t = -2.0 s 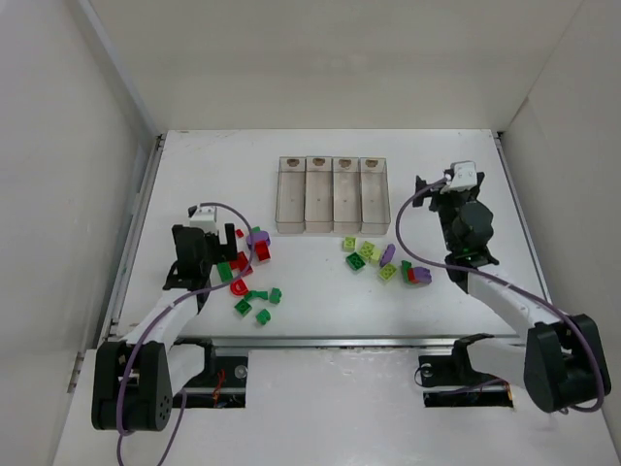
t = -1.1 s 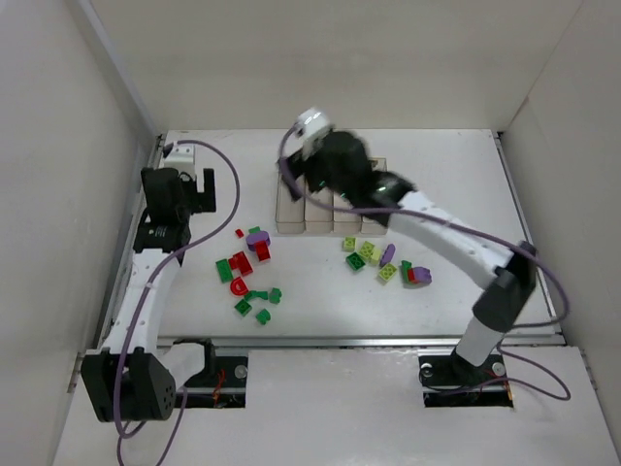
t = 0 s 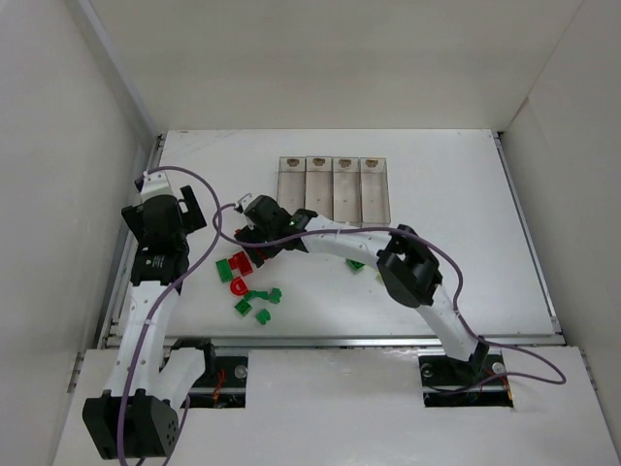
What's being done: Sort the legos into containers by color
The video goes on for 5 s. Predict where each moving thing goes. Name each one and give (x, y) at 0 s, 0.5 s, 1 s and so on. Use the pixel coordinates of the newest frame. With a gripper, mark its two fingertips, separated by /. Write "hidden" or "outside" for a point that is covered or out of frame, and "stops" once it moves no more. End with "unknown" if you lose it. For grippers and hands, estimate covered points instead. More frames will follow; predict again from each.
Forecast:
red sloped brick: (262, 250) hidden (276, 188) (280, 187) (289, 182) (307, 172) (299, 187) (290, 196) stops
purple rounded brick: hidden hidden (270, 179) (275, 182) (278, 184) hidden hidden hidden (281, 189) stops
small green brick: hidden hidden (264, 170) hidden hidden hidden hidden hidden hidden hidden (276, 200)
robot's left gripper: (149, 223)/(188, 209) (168, 223)/(204, 217) (205, 194)/(234, 228) (270, 163)/(267, 201) (276, 174)/(274, 185) (243, 176)/(249, 186) (246, 191)/(253, 199) (253, 196)/(259, 204) (281, 190)/(283, 201) (287, 191)/(288, 202) (287, 187)/(290, 212)
robot's right gripper: (253, 260)/(270, 245) (256, 259)/(265, 251) (283, 181)/(291, 175) (285, 196)/(291, 190) (284, 202)/(290, 196) (310, 166)/(319, 165) (294, 186)/(304, 187) (291, 182)/(314, 178) (291, 203)/(299, 176) (280, 196)/(283, 183) (280, 198)/(284, 186)

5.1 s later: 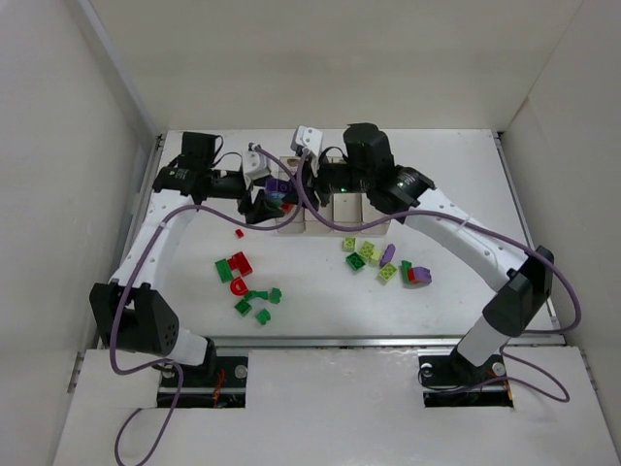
purple rounded brick: (278, 187) (278, 187) (283, 181) (298, 170) (321, 177) (317, 188) (317, 188) (317, 188) (317, 188) hidden (317, 188)
small green brick: (276, 200) (275, 199) (274, 200) (271, 202) (265, 202) (288, 192) (343, 182) (343, 205) (338, 207) stops
robot's left gripper: (281, 186)/(285, 212) (272, 188)/(277, 211) (281, 200)/(282, 211) (272, 213)/(275, 222) (263, 205)/(269, 212) (281, 190)/(287, 197) (348, 184)/(353, 190) (348, 180)/(362, 197) (327, 163)/(340, 189) (288, 202)/(299, 220) (218, 217)/(236, 230)
robot's right gripper: (282, 198)/(286, 185) (283, 199)/(286, 187) (282, 200)/(285, 189) (322, 161)/(329, 156) (324, 185)/(333, 185) (317, 174)/(339, 174) (386, 153)/(410, 161) (394, 183)/(422, 191) (401, 237)/(429, 248) (394, 235)/(425, 242) (343, 210)/(374, 205)

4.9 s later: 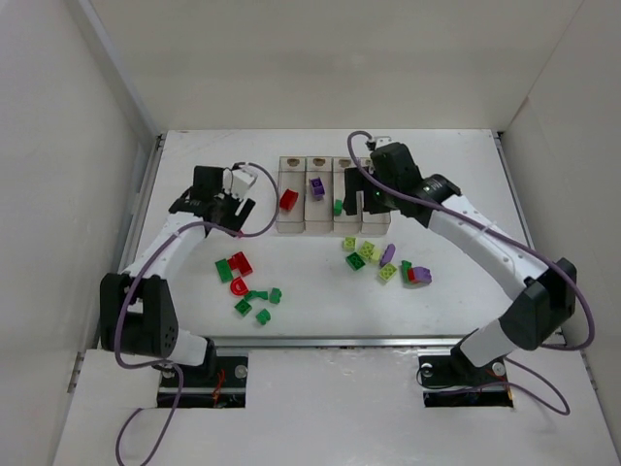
tiny red piece: (240, 233) hidden hidden hidden hidden (289, 215) stops
long red brick: (243, 263) (243, 263) (243, 263) (243, 263) (243, 263) (243, 263) hidden hidden hidden hidden (290, 212)
robot's left gripper: (214, 210)/(236, 224) (237, 222)/(249, 237) (240, 228)/(244, 232) (243, 205)/(247, 210) (289, 192)/(298, 208) (266, 188)/(280, 216) (240, 249)/(254, 277) (241, 253)/(253, 273) (256, 214)/(268, 229) (304, 188)/(312, 205) (298, 197)/(304, 214)
robot's right gripper: (346, 205)/(377, 201) (340, 210)/(370, 202) (340, 211)/(369, 203) (339, 202)/(369, 194) (343, 201)/(373, 194) (346, 205)/(377, 197) (341, 212)/(370, 203) (341, 213)/(370, 202) (343, 211)/(373, 200) (364, 198)/(395, 192) (367, 200)/(398, 195)

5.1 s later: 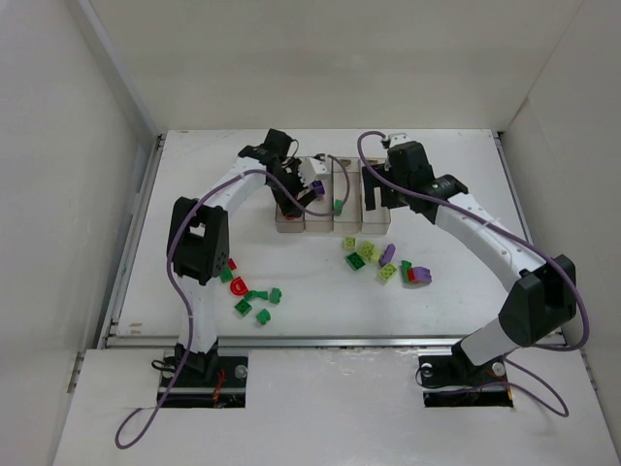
small red brick: (232, 264) (232, 264) (232, 264) (232, 264) hidden hidden hidden hidden (288, 210) (288, 225) (288, 225)
robot's left gripper: (293, 196)/(301, 216) (287, 175)/(302, 202) (188, 162)/(217, 172) (222, 240)/(236, 260) (226, 249)/(237, 269) (229, 259)/(236, 271) (233, 258)/(238, 266) (260, 194)/(266, 202) (284, 190)/(293, 199) (280, 176)/(302, 196) (193, 144)/(232, 151)
robot's right gripper: (367, 199)/(398, 194) (365, 200)/(395, 194) (362, 200)/(393, 195) (344, 209)/(374, 200) (344, 209)/(375, 202) (345, 209)/(376, 201) (345, 208)/(376, 201) (345, 201)/(376, 194) (356, 196)/(388, 192) (355, 196)/(387, 191) (342, 201)/(373, 193)

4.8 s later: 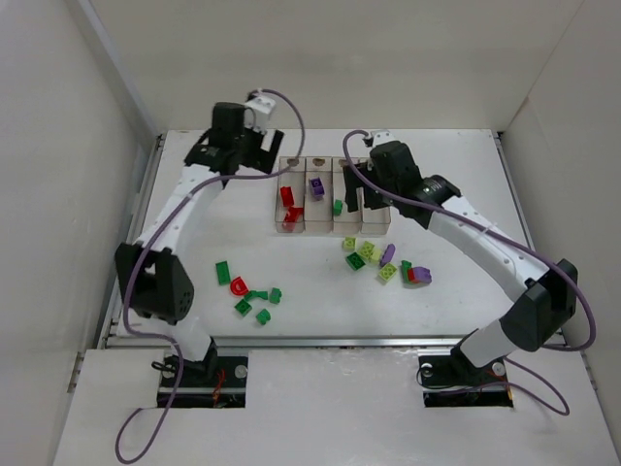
red arch piece: (239, 286) (239, 286) (239, 286) (239, 286) hidden hidden hidden (264, 281) (266, 281) hidden hidden
robot's left gripper: (239, 145)/(273, 159) (131, 177)/(174, 173) (98, 205)/(143, 192) (108, 209)/(152, 196) (111, 208)/(154, 196) (112, 208)/(155, 196) (114, 207)/(158, 195) stops
robot's right gripper: (347, 198)/(379, 192) (293, 212)/(321, 198) (236, 274)/(258, 255) (229, 297)/(250, 276) (232, 287)/(243, 277) (236, 283)/(241, 278) (238, 287)/(254, 272) (246, 284)/(261, 267) (258, 286)/(272, 269) (258, 287)/(270, 271) (261, 285)/(268, 275)

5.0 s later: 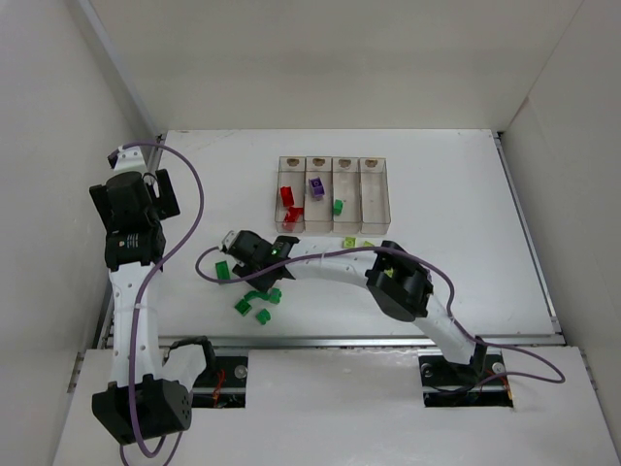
robot's left gripper: (118, 209)/(161, 198) (118, 209)/(161, 198) (130, 209)/(170, 200) (145, 206)/(185, 207) (201, 239)/(223, 264) (222, 250)/(214, 282) (221, 257)/(212, 283) (230, 250)/(220, 282) (232, 253)/(227, 285) (221, 258)/(228, 288) (222, 260)/(227, 278)
robot's right gripper: (261, 285)/(268, 275) (259, 242)/(269, 235) (287, 162)/(298, 160) (271, 180)/(294, 174) (281, 169)/(305, 162) (294, 179)/(319, 167) (296, 192)/(321, 179) (297, 195)/(321, 183) (298, 198)/(322, 185) (296, 204)/(321, 191) (299, 207)/(323, 194)

